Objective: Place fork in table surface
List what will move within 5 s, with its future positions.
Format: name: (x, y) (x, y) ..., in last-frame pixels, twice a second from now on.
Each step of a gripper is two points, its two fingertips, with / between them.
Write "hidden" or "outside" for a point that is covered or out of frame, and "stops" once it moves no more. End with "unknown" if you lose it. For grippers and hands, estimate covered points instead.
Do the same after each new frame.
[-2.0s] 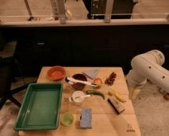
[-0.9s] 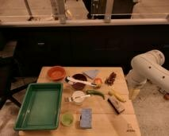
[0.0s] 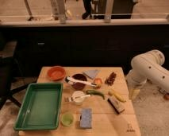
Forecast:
robot's right gripper: (131, 99)/(126, 79) (126, 99)/(121, 80) (119, 100)/(113, 81) (113, 99)/(106, 81) (107, 97)/(101, 80) (105, 97)/(98, 80) (105, 98)/(99, 81) (100, 100)/(93, 82) (95, 102)/(88, 85) (92, 104)/(87, 87) (91, 105)/(87, 88)

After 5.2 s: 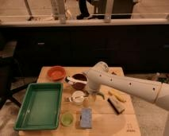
metal fork: (77, 98) (77, 98) (77, 98) (77, 98) (77, 98) (77, 98) (77, 98) (79, 97) (81, 95) (84, 92) (87, 90)
robot's right gripper: (91, 105)/(86, 88) (91, 105)/(86, 88) (91, 105)/(87, 89) (90, 105)/(86, 89) (88, 105)/(84, 90) (87, 100)/(85, 95) (87, 98)/(86, 97) (88, 96)/(88, 95) (91, 93)/(90, 92) (93, 91)/(93, 89) (97, 89)/(97, 88)

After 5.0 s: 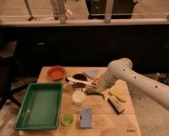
metal fork: (87, 90) (93, 92) (98, 95) (102, 99) (104, 103) (105, 106) (105, 107) (106, 108) (107, 110) (108, 113) (108, 114)
robot's right gripper: (97, 89)/(97, 88) (102, 91)/(102, 90) (108, 95)/(107, 94) (111, 101)/(111, 99) (111, 105)/(111, 104) (113, 110)/(113, 108) (113, 110)/(113, 108) (114, 111)/(114, 109) (117, 115)/(117, 113) (119, 118)/(119, 117) (119, 120)/(119, 118)

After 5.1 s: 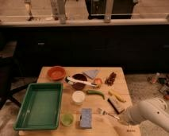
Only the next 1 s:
robot's right gripper: (119, 120)/(119, 118) (117, 125)/(120, 113) (117, 128)/(121, 111)

